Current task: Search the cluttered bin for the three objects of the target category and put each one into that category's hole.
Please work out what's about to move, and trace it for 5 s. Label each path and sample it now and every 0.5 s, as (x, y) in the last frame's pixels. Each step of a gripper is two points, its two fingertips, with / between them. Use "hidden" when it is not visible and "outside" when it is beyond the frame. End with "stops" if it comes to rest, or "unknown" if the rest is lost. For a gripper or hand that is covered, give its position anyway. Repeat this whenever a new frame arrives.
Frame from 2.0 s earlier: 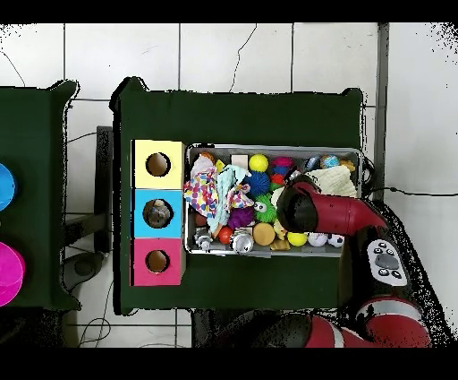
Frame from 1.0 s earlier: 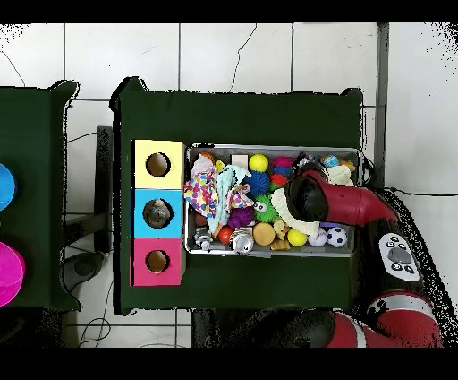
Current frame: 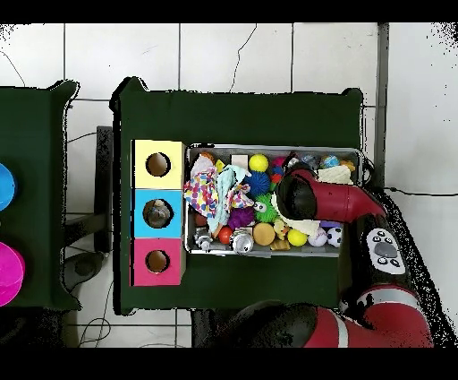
gripper: (299, 156)/(309, 164) (291, 158)/(302, 166) (294, 167)/(303, 175) (297, 168)/(306, 176) (304, 172)/(314, 180) (304, 174)/(314, 182) (305, 173)/(314, 181) (305, 170)/(315, 178) (303, 173)/(313, 181) (307, 176)/(318, 184) (309, 175)/(320, 183)

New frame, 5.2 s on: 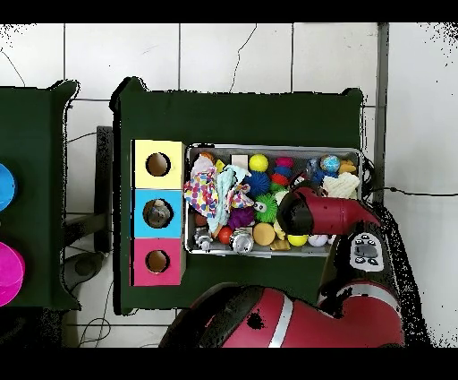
crushed clear plastic bottle: (311, 174) (311, 174) (312, 174) (313, 174) (314, 173) (316, 173) (320, 172) (320, 173) (319, 178) (311, 187) (301, 196)
blue spiky ball with eyes: (324, 181) (324, 181) (325, 181) (325, 181) (326, 180) (327, 180) (329, 179) (330, 180) (329, 182) (321, 187) (309, 193)
small globe ball: (330, 163) (330, 163) (330, 163) (330, 163) (330, 163) (332, 163) (334, 163) (334, 164) (333, 166) (318, 164) (303, 165)
gripper: (310, 175)/(321, 182) (311, 176)/(321, 183) (311, 176)/(321, 184) (311, 174)/(321, 182) (312, 175)/(322, 182) (317, 176)/(322, 180) (318, 176)/(321, 178) (318, 175)/(320, 178) (315, 181)/(318, 184) (306, 194)/(308, 197) (290, 203)/(291, 207)

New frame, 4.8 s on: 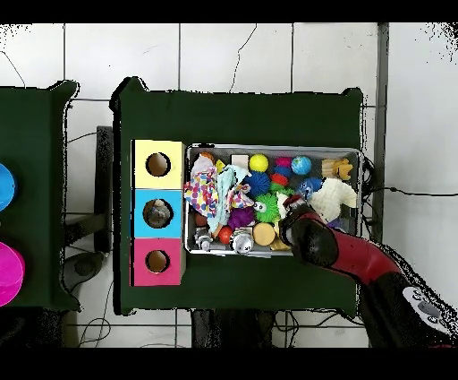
crushed clear plastic bottle: (305, 193) (295, 200) (285, 200) (278, 195) (260, 190) (240, 188) (245, 185) (245, 181) (229, 178) (209, 176) (198, 180)
blue spiky ball with eyes: (314, 190) (302, 197) (291, 200) (285, 197) (268, 192) (252, 190) (256, 187) (257, 185) (242, 185) (225, 184) (212, 185)
green spiky ball with eyes: (268, 208) (267, 207) (266, 207) (268, 207) (273, 203) stops
gripper: (296, 200)/(298, 203) (281, 206)/(282, 210) (269, 203)/(270, 207) (265, 195)/(265, 199) (249, 191)/(249, 194) (232, 194)/(234, 198) (238, 190)/(240, 193) (242, 186)/(245, 189) (229, 184)/(232, 186) (205, 183)/(209, 185) (193, 188)/(198, 189)

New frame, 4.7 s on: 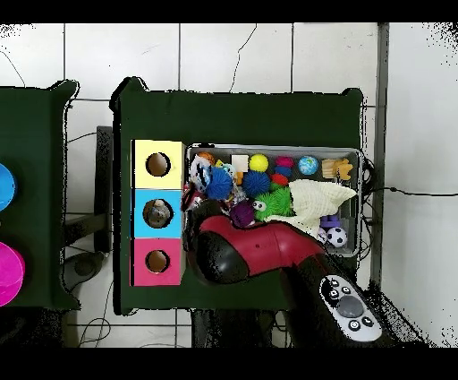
crushed clear plastic bottle: (201, 176) (196, 182) (190, 187) (186, 189) (183, 191) (173, 196) (175, 198) (175, 199) (173, 204) (171, 213) (167, 216)
blue spiky ball with eyes: (218, 184) (208, 185) (200, 187) (197, 189) (195, 191) (191, 199) (192, 203) (192, 203) (192, 209) (192, 221) (190, 224)
gripper: (200, 184)/(204, 186) (192, 189)/(196, 191) (189, 193)/(193, 194) (184, 193)/(188, 195) (184, 195)/(188, 196) (172, 196)/(176, 198) (175, 199)/(179, 201) (175, 199)/(179, 201) (173, 205)/(177, 207) (173, 217)/(177, 219) (170, 220)/(174, 222)

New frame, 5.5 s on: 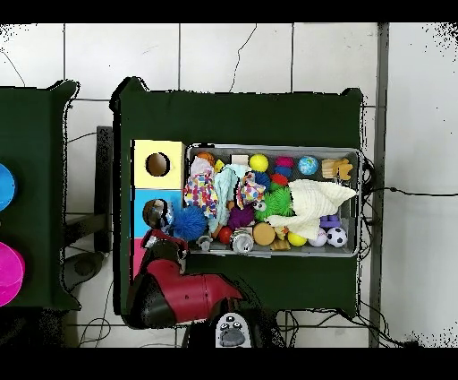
crushed clear plastic bottle: (165, 216) (164, 216) (162, 217) (162, 217) (159, 216) (158, 215) (156, 214) (158, 212) (160, 208) (161, 205) (162, 201)
blue spiky ball with eyes: (190, 223) (190, 223) (188, 224) (188, 224) (187, 224) (189, 225) (202, 227) (201, 223) stops
gripper: (168, 220)/(172, 222) (166, 220)/(170, 222) (161, 221)/(165, 222) (160, 221)/(164, 222) (157, 219)/(161, 221) (154, 218)/(160, 220) (142, 215)/(156, 219) (143, 212)/(157, 217) (149, 208)/(162, 214) (146, 206)/(160, 212) (146, 204)/(160, 210)

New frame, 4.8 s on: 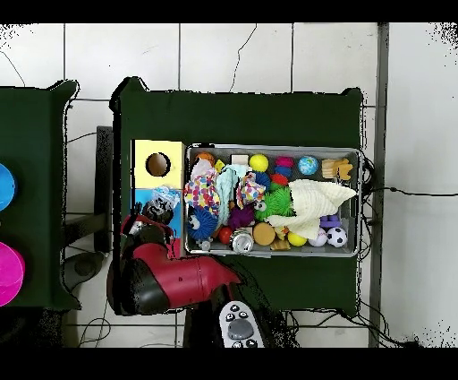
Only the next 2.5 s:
crushed clear plastic bottle: (162, 201) (162, 201) (160, 209) (159, 213) stops
gripper: (146, 205)/(160, 211) (145, 202)/(159, 209) (138, 214)/(152, 221) (140, 230)/(154, 236) (161, 226)/(173, 234) (189, 219)/(200, 229)

